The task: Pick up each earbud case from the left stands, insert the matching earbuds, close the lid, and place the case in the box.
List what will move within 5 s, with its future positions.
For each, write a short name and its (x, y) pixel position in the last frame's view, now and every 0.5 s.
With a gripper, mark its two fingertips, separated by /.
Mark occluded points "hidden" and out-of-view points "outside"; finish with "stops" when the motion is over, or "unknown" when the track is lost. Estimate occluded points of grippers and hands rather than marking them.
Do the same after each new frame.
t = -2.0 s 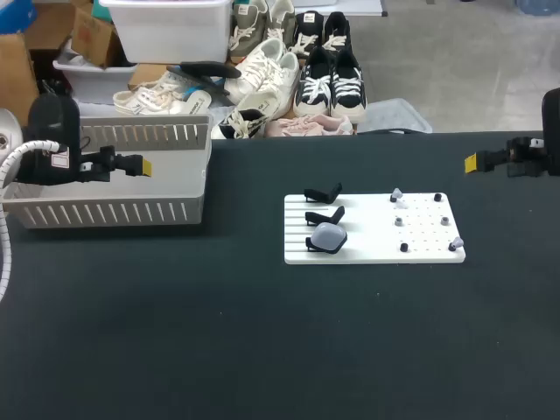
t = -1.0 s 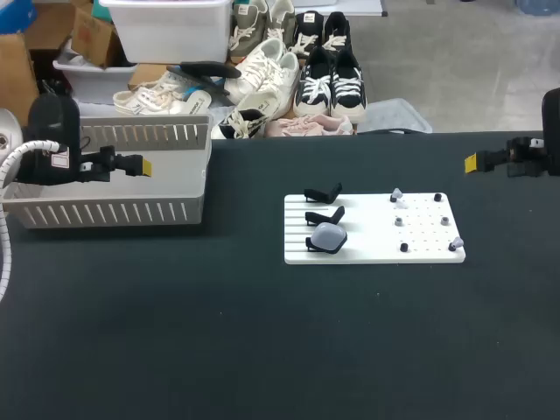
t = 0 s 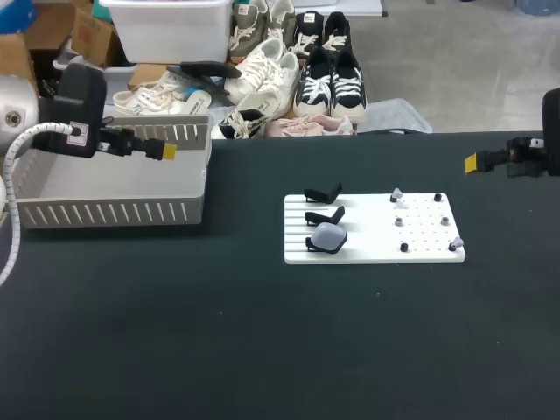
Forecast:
robot's left gripper: (138, 143)/(172, 153) (187, 126)/(205, 152) (233, 145)/(237, 178) (263, 171)/(261, 206) (284, 185)/(282, 219) (293, 204)/(291, 233) (301, 215)/(300, 236) (309, 219)/(309, 239) (314, 224)/(313, 246) (317, 225)/(317, 249) (320, 225)/(320, 248)

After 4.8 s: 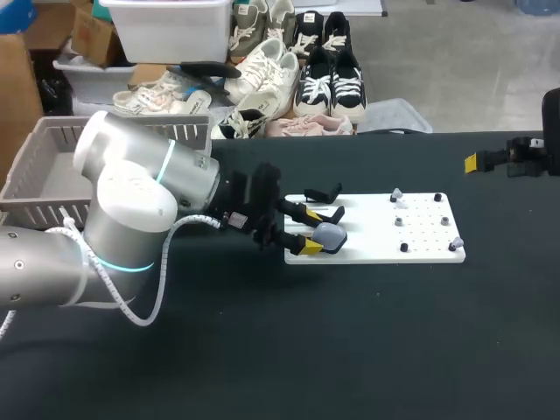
lavender earbud case: (328, 236) (328, 236) (328, 236) (327, 232) (326, 208) (333, 201) (342, 205) (352, 208) (356, 209) (356, 209) (364, 208)
robot's left gripper: (319, 224)/(319, 248) (321, 225)/(321, 248) (324, 228)/(324, 246) (323, 231)/(323, 241) (322, 208)/(321, 218) (330, 199)/(330, 211) (344, 204)/(344, 217) (352, 206)/(352, 219) (354, 207)/(354, 220) (354, 207)/(354, 220) (361, 204)/(362, 218)

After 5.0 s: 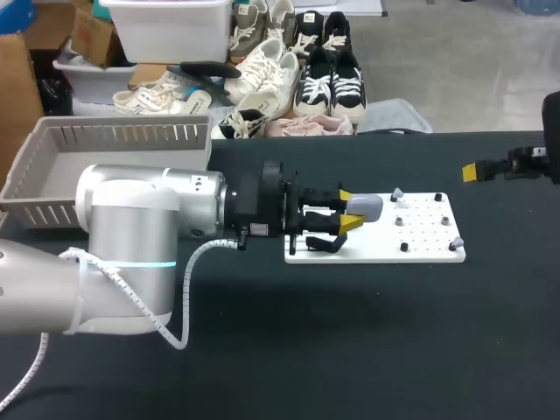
robot's right gripper: (467, 174)/(504, 172) (446, 207)/(482, 194) (414, 230)/(450, 214) (390, 239)/(427, 222) (380, 235)/(417, 219) (373, 228)/(411, 214) (371, 226)/(409, 212) (369, 223)/(408, 210) (370, 207)/(409, 194) (416, 192)/(458, 171) (449, 230)/(499, 205)

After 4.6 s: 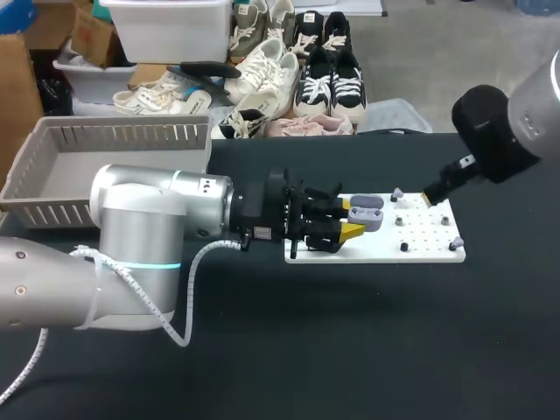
lavender earbud: (457, 243) (457, 243) (457, 243) (457, 243) (457, 243) (457, 243) (457, 243) hidden hidden hidden (475, 227)
robot's right gripper: (428, 199)/(472, 177) (450, 235)/(500, 209) (452, 241)/(484, 225) (452, 247)/(484, 231) (455, 245)/(476, 236) (455, 248)/(473, 239) (455, 248)/(470, 240) (459, 247)/(466, 244) (458, 246)/(465, 243) (461, 236)/(468, 233) (470, 232)/(479, 231)

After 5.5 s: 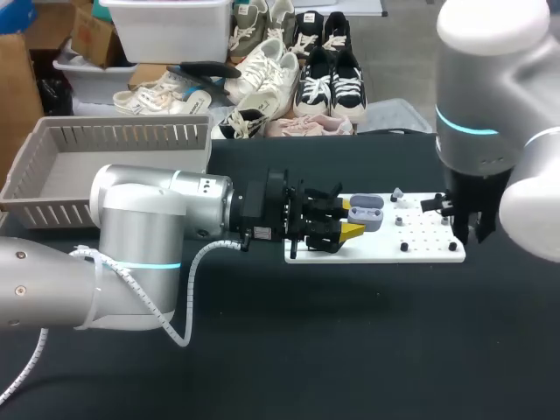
lavender earbud: (472, 231) (470, 233) (469, 238) (466, 241) (460, 241) (445, 237) (411, 229) (385, 215) (378, 209) stops
robot's right gripper: (468, 238)/(477, 237) (470, 239)/(479, 238) (467, 246)/(477, 248) (464, 244)/(473, 246) (460, 244)/(469, 247) (449, 242)/(457, 247) (411, 236)/(420, 240) (385, 218)/(393, 221) (377, 210)/(386, 213) (371, 209)/(380, 212) (372, 211)/(381, 214)

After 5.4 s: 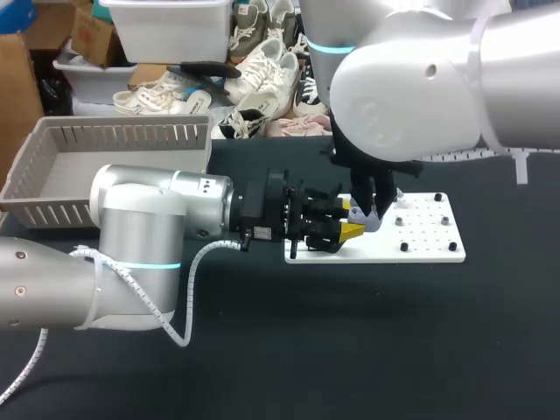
robot's right gripper: (373, 214)/(382, 216) (373, 215)/(382, 218) (374, 216)/(383, 219) (367, 212)/(388, 219) (363, 215)/(387, 223) (357, 228)/(394, 237) (370, 229)/(400, 237) (376, 224)/(405, 232) (377, 218)/(410, 228) (370, 220)/(413, 233) (381, 211)/(431, 228)

